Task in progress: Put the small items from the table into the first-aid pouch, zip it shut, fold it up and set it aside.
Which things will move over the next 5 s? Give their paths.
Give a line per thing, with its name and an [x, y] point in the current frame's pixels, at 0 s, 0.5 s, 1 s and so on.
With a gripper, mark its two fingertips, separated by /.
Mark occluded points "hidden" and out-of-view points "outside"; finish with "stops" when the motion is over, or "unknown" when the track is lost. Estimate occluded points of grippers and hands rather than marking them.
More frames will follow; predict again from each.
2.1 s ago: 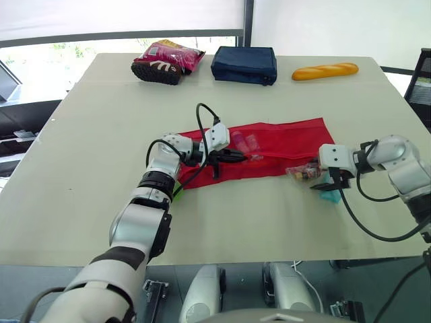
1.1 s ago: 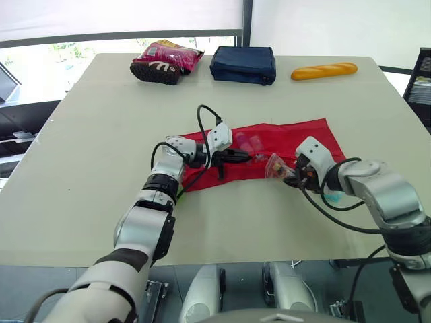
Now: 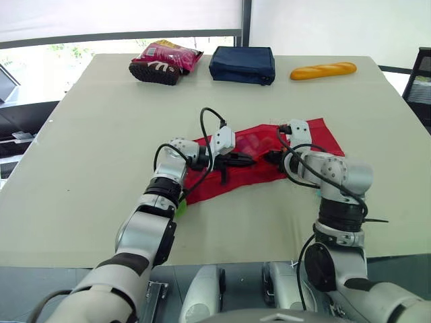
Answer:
red first-aid pouch: [259, 157] [260, 157] [257, 157] [249, 154] [247, 152] [247, 152] [245, 155] [240, 162] stops
clear bag of small colorful items: [265, 150] [265, 151] [261, 152] [252, 151] [247, 148] [243, 141] [244, 144] [243, 150] hidden hidden hidden
light blue tissue packet: [330, 184] [331, 183] [332, 183] [335, 184] [337, 183] [337, 183] [337, 184] [338, 185] [340, 186] stops
green plush ring zipper pull: [173, 207] [174, 210] [173, 209] [163, 201] [157, 197] [157, 198] [155, 201] [150, 205] stops
left gripper: [256, 161]/[256, 163] [254, 162]/[254, 164] [249, 162]/[249, 164] [238, 160]/[238, 162] [234, 158]/[234, 159] [235, 158]/[235, 159] [233, 163]/[233, 165] [225, 157]/[224, 171] [252, 149]/[253, 177] [283, 147]/[287, 175] [292, 147]/[297, 171]
right gripper: [264, 155]/[263, 157] [276, 159]/[266, 168] [293, 157]/[274, 172] [290, 156]/[278, 166] [265, 162]/[264, 164] [256, 157]/[255, 159] [290, 170]/[288, 172] [352, 177]/[350, 180] [378, 176]/[365, 188] [394, 175]/[366, 198] [403, 177]/[369, 202]

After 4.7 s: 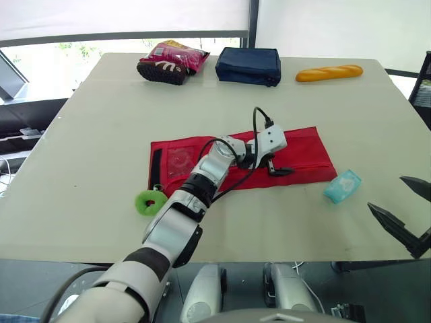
red first-aid pouch: [240, 162] [240, 162] [240, 161] [240, 159] [241, 159] [241, 159] [249, 167] [257, 172] [262, 174] stops
light blue tissue packet: [342, 186] [342, 186] [342, 186] [342, 186] [343, 185] [349, 180] [348, 197] [380, 201] [337, 194] [327, 176] [324, 170]
green plush ring zipper pull: [152, 203] [152, 203] [152, 203] [153, 203] [153, 203] [153, 203] [152, 197] [156, 196] stops
left gripper: [289, 145]/[294, 171] [294, 147]/[298, 172] [295, 151]/[297, 163] [296, 153]/[296, 155] [297, 152]/[297, 154] [298, 152]/[298, 154] [313, 168]/[313, 170] [319, 174]/[319, 176] [323, 178]/[323, 180] [322, 183]/[322, 186] [322, 184]/[322, 187]
right gripper: [399, 177]/[367, 203] [405, 178]/[371, 202] [386, 181]/[353, 197] [367, 183]/[335, 190] [349, 182]/[325, 186] [349, 186]/[345, 188] [353, 208]/[348, 212] [384, 214]/[380, 218] [340, 205]/[336, 208] [327, 193]/[324, 196] [333, 190]/[316, 197]

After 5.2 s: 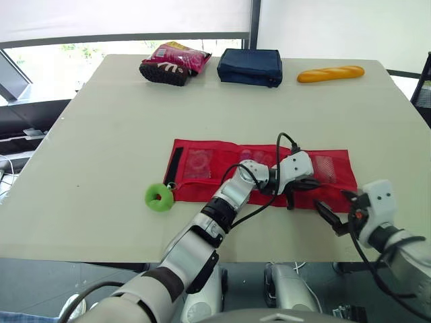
red first-aid pouch: [261, 176] [265, 176] [268, 177] [282, 179] [312, 183] [337, 187] [340, 188] [342, 189] [345, 190] [346, 193] [347, 194]
clear bag of small colorful items: [268, 161] [271, 163] [274, 165] [288, 168] [319, 171] [343, 175] [345, 176] [348, 177] [351, 179] [355, 181] [355, 182]
light blue tissue packet: [325, 170] [328, 168] [330, 165] [344, 166] [375, 171] [401, 175] [402, 177] [403, 178] [406, 178] [409, 178] hidden
green plush ring zipper pull: [159, 196] [160, 199] [161, 202] [175, 205] [208, 209] [235, 213] [236, 213] [238, 213] [241, 215] [246, 219] [247, 220]
left gripper: [321, 183]/[321, 186] [282, 174]/[281, 191] [243, 165]/[240, 196] [219, 160]/[216, 199] [218, 158]/[217, 198] [220, 159]/[220, 197] [231, 166]/[233, 191] [241, 173]/[247, 186] [250, 178]/[254, 182] [254, 181]/[255, 183] [257, 182]/[259, 183]
right gripper: [341, 190]/[314, 200] [347, 193]/[330, 200] [354, 196]/[346, 200] [366, 201]/[364, 203] [387, 208]/[385, 210] [400, 210]/[397, 215] [383, 196]/[373, 214] [365, 182]/[348, 213] [351, 174]/[331, 212] [342, 172]/[322, 209] [333, 167]/[313, 202]

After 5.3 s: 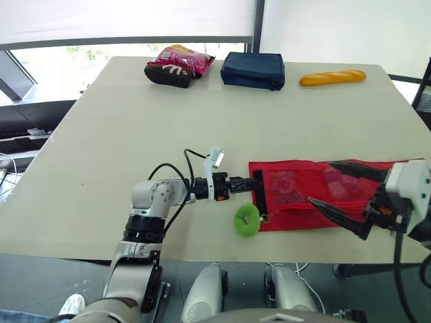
red first-aid pouch: [348, 194] [349, 194] [345, 189] [341, 184] [339, 181] [339, 181] [332, 179] [322, 176] [305, 175] [290, 172] [280, 170]
clear bag of small colorful items: [356, 182] [356, 183] [352, 179] [348, 175] [345, 172] [343, 171] [337, 169] [326, 166] [309, 166] [295, 164] [284, 162]
light blue tissue packet: hidden hidden hidden [405, 177] [403, 175] [401, 174] [395, 171] [384, 166] [367, 164] [353, 163] [343, 161]
green plush ring zipper pull: [247, 220] [249, 221] [243, 213] [238, 206] [237, 203] [240, 203] [260, 190] [303, 185] [354, 183] [404, 185] [408, 180]
left gripper: [259, 183]/[261, 184] [272, 179]/[273, 180] [266, 175]/[267, 176] [259, 170]/[261, 171] [257, 167]/[258, 168] [256, 165]/[257, 166] [249, 167]/[250, 168] [239, 169]/[240, 170] [221, 172]/[223, 172] [206, 170]/[207, 171] [195, 166]/[197, 169]
right gripper: [329, 164]/[308, 197] [337, 161]/[315, 195] [297, 172]/[282, 209] [257, 184]/[250, 223] [237, 197]/[234, 232] [241, 204]/[240, 217] [260, 193]/[256, 199] [301, 187]/[298, 189] [350, 184]/[348, 186] [401, 186]/[399, 190] [408, 182]/[402, 193]

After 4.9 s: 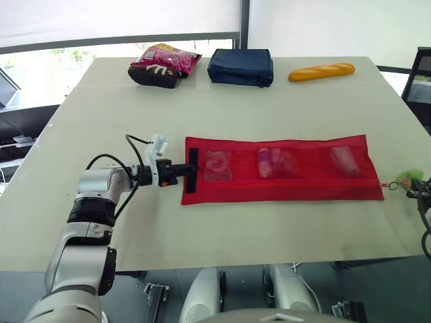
red first-aid pouch: [281, 170] [273, 168] [265, 166] [261, 164] [273, 165] [286, 165] [277, 167] [253, 169] [253, 170] [255, 170] [258, 171]
clear bag of small colorful items: [286, 162] [278, 160] [271, 157] [267, 156] [277, 159] [286, 161] [292, 163] hidden hidden hidden hidden
light blue tissue packet: [345, 161] [336, 159] [328, 156] [323, 154] [331, 151] [339, 148] [344, 147] hidden hidden hidden hidden
green plush ring zipper pull: [410, 180] [398, 181] [387, 181] [379, 179] [387, 170] [395, 161] [358, 158] [289, 164] [274, 170] [269, 172] [271, 172]
left gripper: [197, 168]/[198, 170] [189, 157]/[193, 166] [182, 146]/[188, 163] [180, 136]/[188, 160] [198, 132]/[203, 162] [216, 129]/[218, 164] [222, 124]/[224, 162] [208, 125]/[215, 159] [190, 138]/[204, 162] [180, 156]/[197, 167] [201, 167]/[211, 169]
right gripper: [412, 182]/[407, 193] [394, 184]/[381, 191] [375, 186]/[355, 189] [362, 186]/[338, 186] [371, 175]/[356, 176] [380, 164]/[373, 166] [344, 165]/[342, 168] [285, 173]/[281, 182] [297, 166]/[288, 190] [308, 146]/[295, 179] [308, 140]/[294, 176]

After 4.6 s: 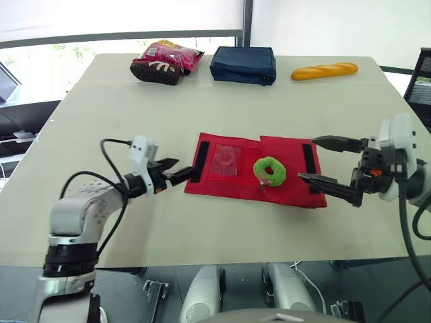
red first-aid pouch: [256, 170] [259, 171] [251, 168] [220, 169] [229, 166] [244, 166] [257, 169] [260, 172] stops
green plush ring zipper pull: [269, 172] [271, 172] [266, 171] [236, 174] [239, 181] [246, 187] [251, 188] [249, 191] [251, 192] stops
left gripper: [179, 160]/[196, 169] [206, 169]/[214, 170] [196, 161]/[198, 163] [168, 157]/[170, 159] [193, 148]/[195, 150] [227, 143]/[229, 145] [249, 148]/[251, 149] [263, 158]/[265, 159] [277, 164]/[279, 166] [276, 163]/[278, 164] [275, 161]/[277, 161]
right gripper: [310, 140]/[297, 174] [307, 140]/[294, 176] [308, 140]/[294, 176] [281, 151]/[275, 166] [264, 161]/[261, 168] [256, 166]/[255, 169] [273, 166]/[272, 168] [314, 159]/[314, 161] [324, 156]/[324, 158] stops

